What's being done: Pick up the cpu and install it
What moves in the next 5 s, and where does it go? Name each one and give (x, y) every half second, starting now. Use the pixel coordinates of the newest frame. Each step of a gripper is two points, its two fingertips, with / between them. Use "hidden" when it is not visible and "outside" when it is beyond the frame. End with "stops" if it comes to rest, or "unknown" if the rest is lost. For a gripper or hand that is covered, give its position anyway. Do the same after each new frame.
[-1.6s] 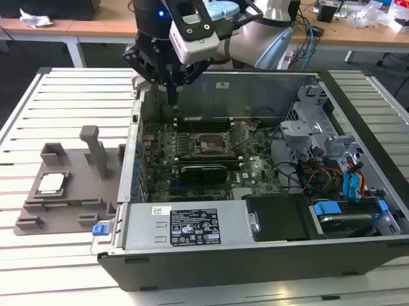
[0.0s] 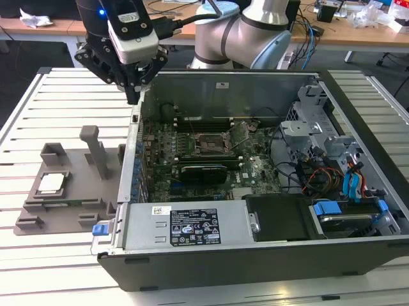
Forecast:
gripper: (137, 103)/(137, 103) (128, 103)/(128, 103) (123, 103)/(123, 103) (118, 103)/(118, 103) (112, 103)/(112, 103) (105, 103)/(104, 103) (97, 103)/(97, 103) (86, 103)/(86, 103) (76, 104)/(76, 104) (69, 104)/(68, 104) (60, 104)/(60, 104)

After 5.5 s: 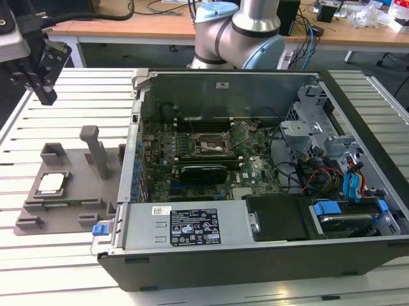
gripper: (51, 104)/(51, 104) (38, 104)/(38, 104) (29, 104)/(29, 104) (20, 104)/(19, 104) (9, 104)/(9, 104) (5, 104)/(5, 104) (5, 104)/(4, 104) (5, 104)/(4, 104) (5, 104)/(4, 104) (16, 104)/outside (19, 103)/outside

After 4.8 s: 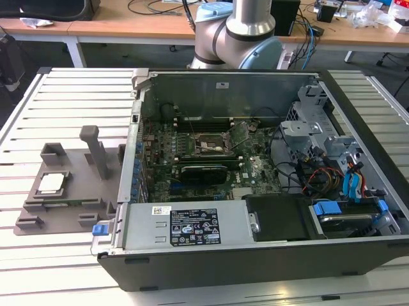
gripper: (19, 103)/outside (19, 105)/outside (20, 105)/outside (20, 106)/outside (21, 107)/outside (21, 108)/outside (22, 108)/outside stops

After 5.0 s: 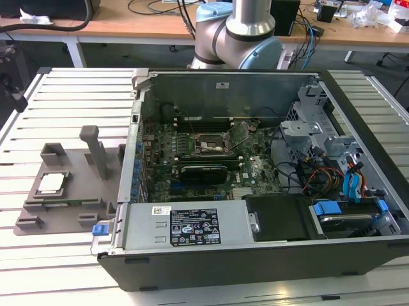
gripper: (24, 111)/outside (24, 112)/outside (25, 113)/outside (25, 114)/outside (26, 115)/outside (27, 116)/outside (27, 117)/outside (28, 118)/outside stops

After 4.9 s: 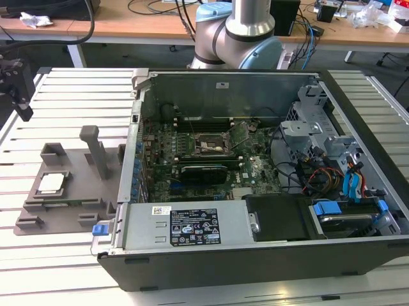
gripper: (29, 120)/outside (30, 121)/outside (30, 121)/outside (31, 122)/outside (31, 123)/(0, 124) (32, 124)/(1, 125) (32, 125)/(2, 126) (33, 126)/(2, 127) stops

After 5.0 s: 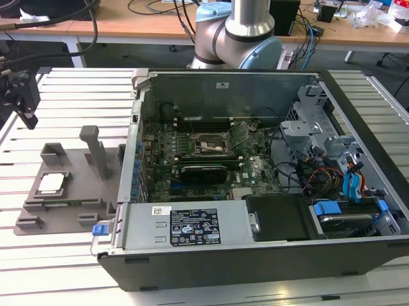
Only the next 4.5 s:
gripper: (34, 128)/(4, 129) (34, 128)/(4, 129) (35, 129)/(5, 130) (36, 131)/(6, 132) (36, 131)/(7, 132) (37, 132)/(7, 133) (37, 133)/(8, 134) (38, 134)/(9, 135) stops

